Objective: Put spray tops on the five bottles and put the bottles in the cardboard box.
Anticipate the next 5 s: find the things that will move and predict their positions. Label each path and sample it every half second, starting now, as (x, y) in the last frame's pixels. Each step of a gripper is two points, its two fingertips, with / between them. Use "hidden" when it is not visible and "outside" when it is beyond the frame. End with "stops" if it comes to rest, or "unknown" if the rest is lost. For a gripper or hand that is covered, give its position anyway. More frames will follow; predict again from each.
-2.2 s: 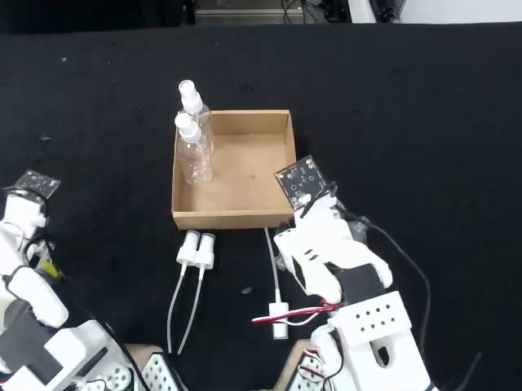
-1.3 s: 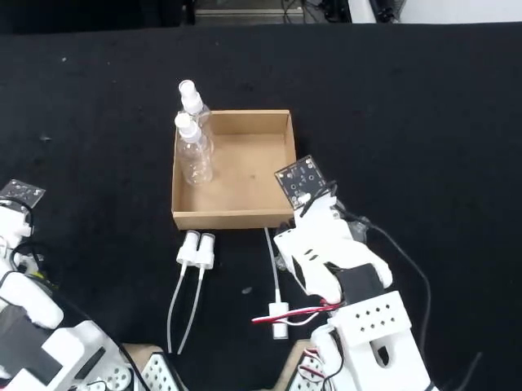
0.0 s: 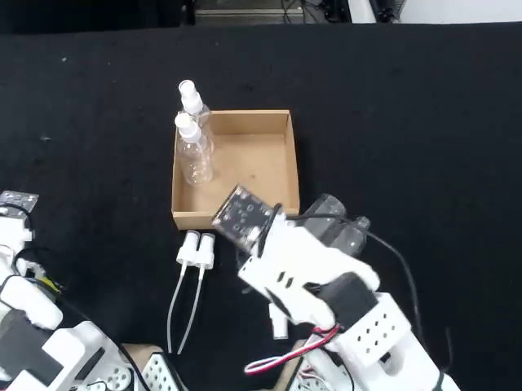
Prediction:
white spray top with tube: (181, 279) (181, 279) (181, 279) (181, 279) (181, 279) (181, 279) (181, 279) (185, 279) (188, 279) (184, 295) (197, 308)
white spray top with tube: (200, 282) (200, 282) (200, 282) (200, 282) (200, 282) (200, 282) (201, 282) (204, 283) (206, 282) (222, 288) (222, 288)
left gripper: (15, 296)/(64, 292) (18, 301)/(62, 303) (21, 308)/(67, 311) (22, 307)/(68, 310) (18, 293)/(71, 292) (13, 276)/(66, 272) (12, 274)/(63, 270) stops
right gripper: (240, 259)/(246, 249) (237, 267)/(243, 257) (237, 267)/(243, 257) (235, 266)/(242, 256) (228, 259)/(236, 248) (189, 264)/(207, 252) (175, 261)/(201, 251) (176, 258)/(201, 251) (179, 257)/(201, 253) (168, 275)/(187, 266) (166, 296)/(181, 282)

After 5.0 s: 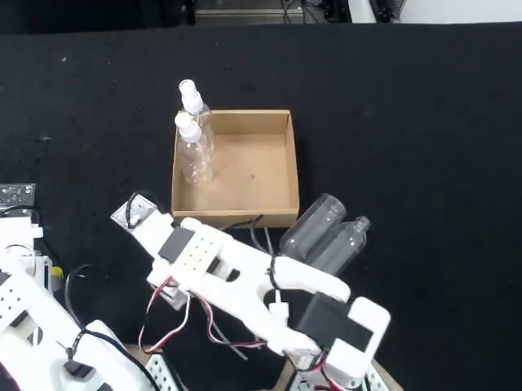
clear plastic bottle: (39, 305) (39, 305) (41, 299) (67, 266) (114, 229) (159, 208) (185, 200) (190, 195) stops
white spray top with tube: (197, 308) (197, 309) (205, 301) (248, 222) (279, 118) (276, 87) (251, 80) (216, 77) (205, 106) (192, 150) (197, 165)
left gripper: (12, 275)/(61, 272) (12, 275)/(61, 273) (14, 266)/(62, 264) (43, 222)/(91, 223) (97, 188)/(143, 193) (151, 169)/(196, 181) (180, 160)/(223, 176) (184, 154)/(227, 169) stops
right gripper: (166, 296)/(181, 282) (164, 296)/(180, 282) (170, 286)/(186, 272) (220, 203)/(244, 189) (261, 93)/(299, 84) (261, 58)/(303, 55) (236, 53)/(277, 48) (201, 51)/(239, 43) (187, 81)/(223, 70) (173, 132)/(208, 107) (192, 143)/(225, 111)

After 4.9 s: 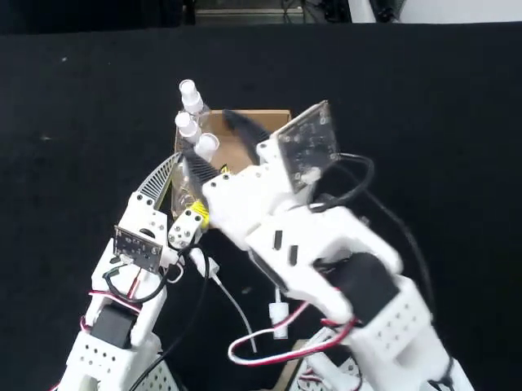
clear plastic bottle: (190, 194) (190, 194) (190, 194) (190, 194) (190, 194) (190, 194) (189, 185) (188, 177) (190, 180) stops
white spray top with tube: (197, 165) (197, 165) (196, 165) (197, 165) (197, 165) (197, 166) (184, 159) (173, 151) (179, 150) (182, 150) (184, 151)
left gripper: (183, 152)/(226, 166) (183, 152)/(226, 166) (182, 152)/(226, 166) (183, 152)/(226, 166) (183, 152)/(226, 167) (183, 152)/(226, 167) (168, 146)/(217, 157) (159, 141)/(209, 144) (167, 145)/(213, 146) (170, 147)/(211, 148) (172, 147)/(211, 151)
right gripper: (184, 150)/(223, 111) (225, 115)/(232, 110) (181, 141)/(188, 134) (223, 112)/(230, 108) (226, 125)/(231, 119) (229, 138)/(231, 130) (302, 145)/(310, 141) (325, 150)/(333, 147) stops

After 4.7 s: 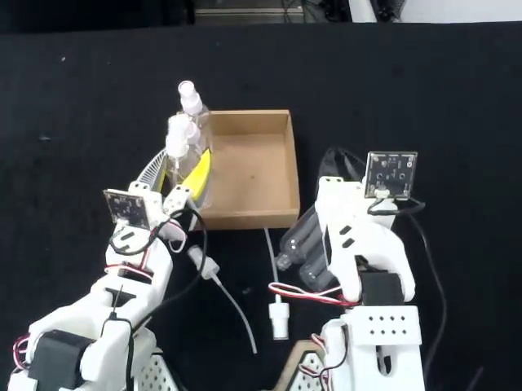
clear plastic bottle: (188, 181) (188, 182) (188, 183) (188, 184) (188, 185) (188, 186) (188, 186) (188, 190) stops
white spray top with tube: (180, 150) (187, 152) (188, 153) (188, 155) (188, 156) (188, 158) (188, 157) (188, 169) stops
left gripper: (168, 147)/(209, 148) (175, 147)/(213, 152) (176, 150)/(213, 155) (176, 152)/(214, 158) (176, 154)/(214, 158) (177, 156)/(216, 160) (176, 155)/(219, 160) (175, 155)/(230, 167) (173, 152)/(228, 165) (160, 153)/(217, 164) (160, 164)/(218, 176)

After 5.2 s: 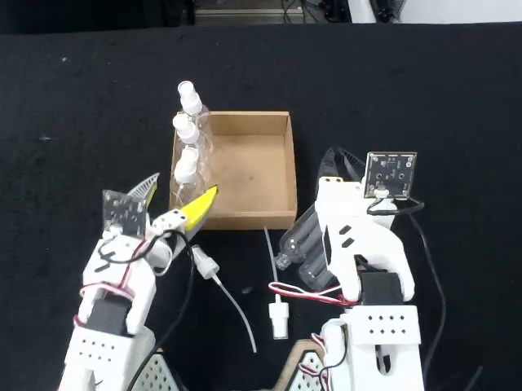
clear plastic bottle: (311, 231) (311, 231) (311, 231) (311, 231) (311, 231) (311, 231) (310, 234) (312, 236) (314, 238) hidden (453, 266)
clear plastic bottle: (334, 255) (334, 255) (334, 255) (334, 255) (334, 255) (334, 255) (339, 261) (353, 281) (367, 301) (370, 305) (371, 306)
left gripper: (159, 173)/(217, 186) (157, 214)/(213, 223) (156, 226)/(211, 236) (155, 234)/(210, 245) stops
right gripper: (328, 151)/(336, 148) (327, 153)/(335, 151) (333, 194)/(342, 187) (337, 224)/(344, 206) (341, 239)/(339, 200) (333, 241)/(318, 204) (330, 245)/(312, 210) (329, 249)/(317, 215) (328, 253)/(322, 219) (357, 252)/(360, 217) (422, 270)/(446, 245)

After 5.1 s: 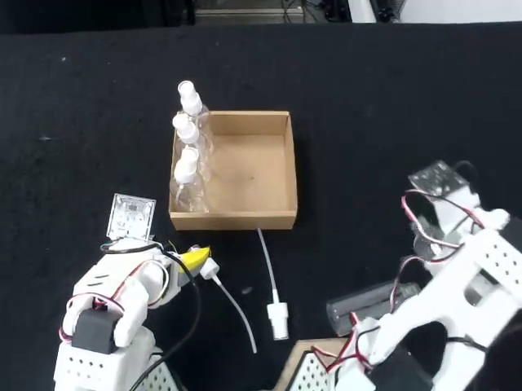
white spray top with tube: (274, 295) (274, 295) (274, 295) (272, 295) (261, 297) (251, 299) (245, 301) stops
clear plastic bottle: (453, 266) (449, 284) (446, 300) (407, 290) (395, 276) (383, 263) (381, 256) (396, 260) (410, 265) (424, 264) (423, 257)
clear plastic bottle: (371, 306) (371, 306) (368, 304) (349, 292) (322, 286) (295, 280) (279, 276) stops
right gripper: (437, 275)/(465, 253) (435, 292)/(463, 272) (430, 300)/(464, 293) (391, 292)/(425, 284) (380, 280)/(413, 269) (369, 268)/(400, 255) (367, 262)/(399, 248) (380, 264)/(413, 252) (393, 266)/(427, 256) (400, 269)/(440, 256) (388, 269)/(437, 244)

